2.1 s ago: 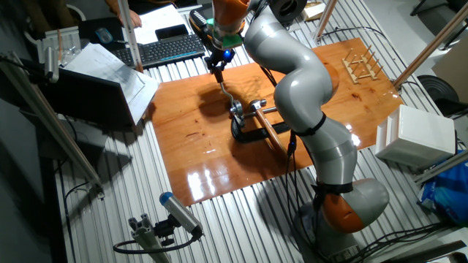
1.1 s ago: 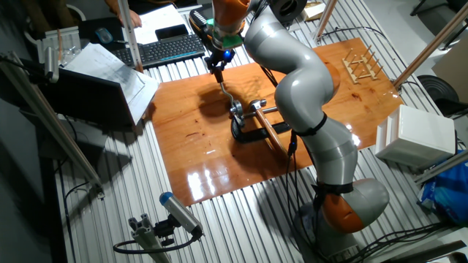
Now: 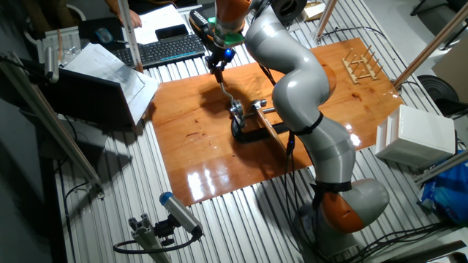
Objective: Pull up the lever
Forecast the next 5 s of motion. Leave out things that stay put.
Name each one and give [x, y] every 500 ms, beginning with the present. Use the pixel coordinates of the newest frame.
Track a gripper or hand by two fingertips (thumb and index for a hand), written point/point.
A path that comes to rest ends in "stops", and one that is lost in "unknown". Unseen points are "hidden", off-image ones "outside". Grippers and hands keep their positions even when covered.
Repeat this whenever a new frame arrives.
metal lever with dark handle: [231, 102] [232, 102] [234, 103] [235, 103] [235, 104] [236, 104] [237, 105] stops
hammer with wooden handle: [269, 127] [270, 128] [272, 129] [273, 130] [273, 131] [274, 131] stops
gripper: [211, 73]/[219, 70] [211, 73]/[220, 70] [214, 74]/[222, 71] [216, 75]/[224, 72] [217, 76]/[226, 73] [218, 77]/[227, 74] [220, 79]/[228, 76] stops

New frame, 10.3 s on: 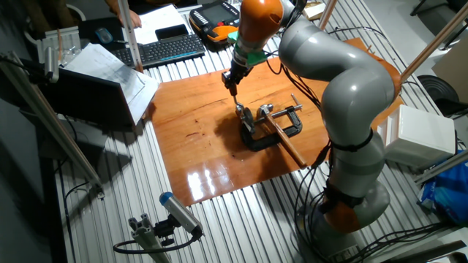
gripper: [227, 87]/[236, 83] [229, 88]/[237, 85] [230, 90]/[238, 87] [231, 91]/[239, 87] [236, 93]/[243, 88] [236, 92]/[243, 87] [233, 88]/[241, 83] [229, 82]/[237, 77] [226, 77]/[234, 72] stops

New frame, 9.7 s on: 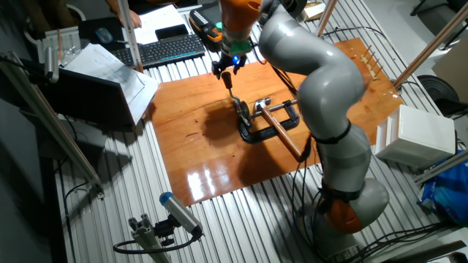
gripper: [219, 78]/[233, 74] [217, 74]/[228, 70] [220, 74]/[224, 73] [223, 75]/[223, 75] [224, 75]/[224, 75] [224, 75]/[224, 75] [223, 75]/[223, 75] [225, 76]/[225, 76] [228, 79]/[228, 79] stops

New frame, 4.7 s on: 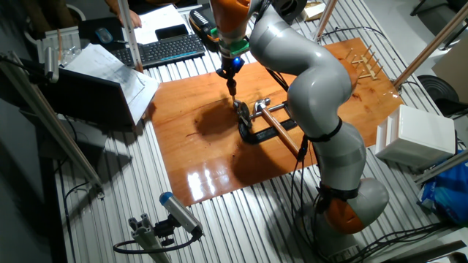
human hand: [133, 27]/[140, 27] [133, 27]/[140, 27] [133, 27]/[140, 27] [133, 27]/[140, 27] [133, 27]/[140, 27] [133, 27]/[140, 27] [133, 27]/[140, 26] [149, 24]/[156, 26] [164, 30]/[172, 33] [166, 43]/[173, 46] [167, 44]/[173, 49]
gripper: [230, 81]/[230, 81] [228, 81]/[228, 81] [228, 82]/[228, 82] [235, 89]/[235, 89] [237, 92]/[237, 92] [238, 88]/[238, 88] [241, 73]/[241, 73] [238, 73]/[244, 71] [242, 70]/[244, 69] stops

